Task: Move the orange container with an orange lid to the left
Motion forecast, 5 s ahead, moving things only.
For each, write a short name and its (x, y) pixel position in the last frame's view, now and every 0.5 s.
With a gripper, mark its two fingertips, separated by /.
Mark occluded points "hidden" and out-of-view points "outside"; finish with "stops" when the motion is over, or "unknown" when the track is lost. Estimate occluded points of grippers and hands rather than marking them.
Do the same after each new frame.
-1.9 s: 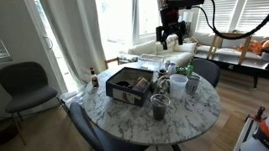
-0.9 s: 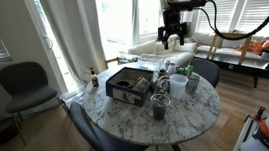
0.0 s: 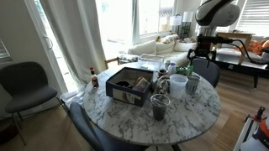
small container with an orange-red lid: hidden hidden hidden hidden hidden hidden hidden hidden hidden (199, 68) (198, 59)
gripper: (206, 67)/(191, 66) (212, 70)/(197, 67) (211, 69)/(196, 66) (207, 70)/(194, 66) (202, 74)/(190, 70) (198, 78)/(187, 74) (197, 79)/(187, 75) (196, 80)/(189, 78) (198, 80)/(192, 78) (203, 69)/(196, 68) (202, 60)/(194, 60)

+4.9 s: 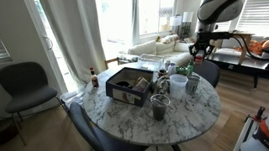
small container with an orange-red lid: (199, 60) (191, 57) (190, 57) (171, 51) (140, 56) (124, 59) (120, 72) (116, 90) (113, 101) (112, 106) (110, 110)
gripper: (202, 61)/(195, 61) (192, 57)/(185, 59) (192, 58)/(185, 59) (176, 50)/(169, 53) (140, 53)/(134, 57) (126, 57)/(120, 61) (121, 68)/(116, 72) (118, 89)/(114, 94) (116, 99)/(111, 103) (114, 104)/(109, 108) (112, 106)/(107, 112)

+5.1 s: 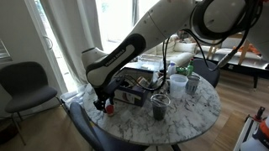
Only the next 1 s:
gripper: (112, 104)/(106, 111) (110, 91)/(101, 101) (123, 84)/(113, 91)

